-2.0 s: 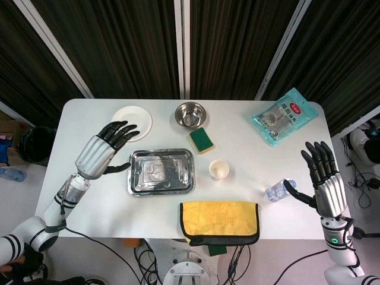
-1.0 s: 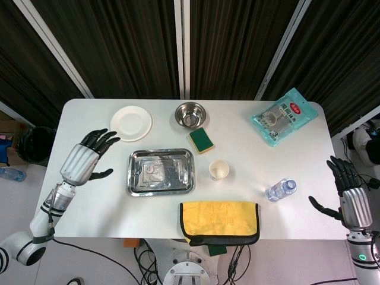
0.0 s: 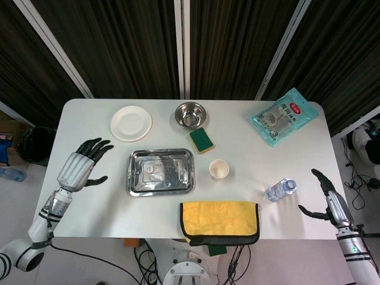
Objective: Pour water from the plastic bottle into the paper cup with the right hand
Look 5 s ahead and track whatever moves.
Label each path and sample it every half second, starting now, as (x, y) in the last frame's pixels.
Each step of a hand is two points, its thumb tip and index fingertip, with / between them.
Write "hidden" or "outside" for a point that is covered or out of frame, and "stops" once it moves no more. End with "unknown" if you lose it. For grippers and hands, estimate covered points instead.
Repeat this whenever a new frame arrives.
clear plastic water bottle: (280, 190) (280, 190) (280, 190) (280, 190) (280, 190) (280, 189) (281, 188) (283, 185) (286, 179) (282, 166) (268, 156)
right robot hand: (299, 205)/(312, 170) (289, 205)/(298, 170) (283, 202)/(292, 168) (279, 202)/(287, 167) (276, 201)/(284, 167) (278, 199)/(286, 165) (279, 196)/(286, 165) (280, 193)/(289, 167) (283, 187)/(285, 170) (278, 174)/(279, 157) (265, 166)/(263, 148)

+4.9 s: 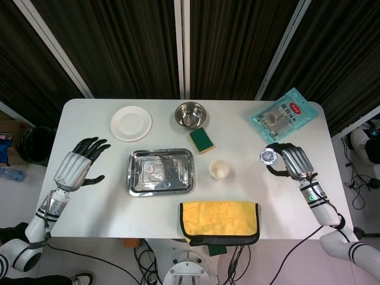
clear plastic water bottle: (270, 156) (260, 156) (251, 156) (246, 154) (243, 153) (242, 152) (241, 150) (241, 149) (240, 147) stops
left robot hand: (104, 176)/(110, 145) (102, 176)/(107, 145) (100, 176)/(105, 144) (99, 176)/(102, 144) (97, 175)/(101, 144) (97, 175)/(100, 143) (97, 175)/(100, 143) stops
right robot hand: (267, 166)/(266, 147) (256, 167)/(252, 149) (248, 166)/(241, 150) (245, 163)/(237, 149) (243, 162)/(234, 148) (242, 160)/(231, 148) (241, 159)/(228, 148) (240, 158)/(227, 148) (238, 156)/(225, 147) stops

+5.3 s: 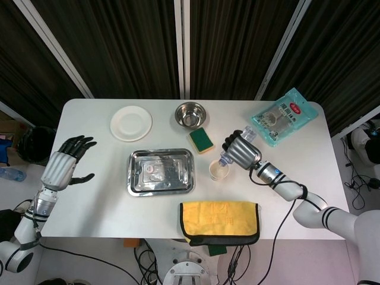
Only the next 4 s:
clear plastic water bottle: (238, 145) (239, 146) (238, 147) (247, 142) (258, 142) (258, 145) stops
right robot hand: (236, 155)/(223, 147) (237, 155)/(224, 146) (238, 156)/(228, 142) (244, 152)/(242, 134) (254, 149)/(262, 130) (255, 151)/(264, 133) (253, 154)/(261, 135) (255, 159)/(263, 129) (261, 163)/(271, 129)

